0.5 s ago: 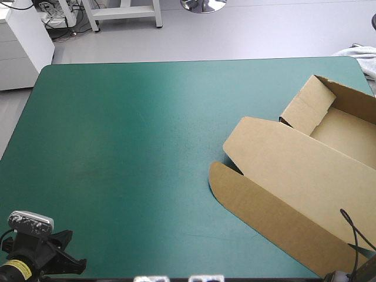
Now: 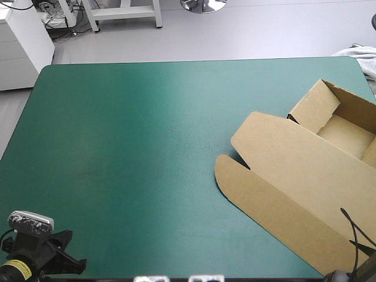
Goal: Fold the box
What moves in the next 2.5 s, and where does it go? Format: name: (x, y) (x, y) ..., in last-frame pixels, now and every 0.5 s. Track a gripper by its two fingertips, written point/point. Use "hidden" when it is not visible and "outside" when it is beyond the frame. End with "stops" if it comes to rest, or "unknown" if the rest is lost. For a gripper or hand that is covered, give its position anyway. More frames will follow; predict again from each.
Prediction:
right gripper: outside outside outside (322, 174)/(341, 162) (304, 247)/(324, 222) (297, 271)/(316, 244)

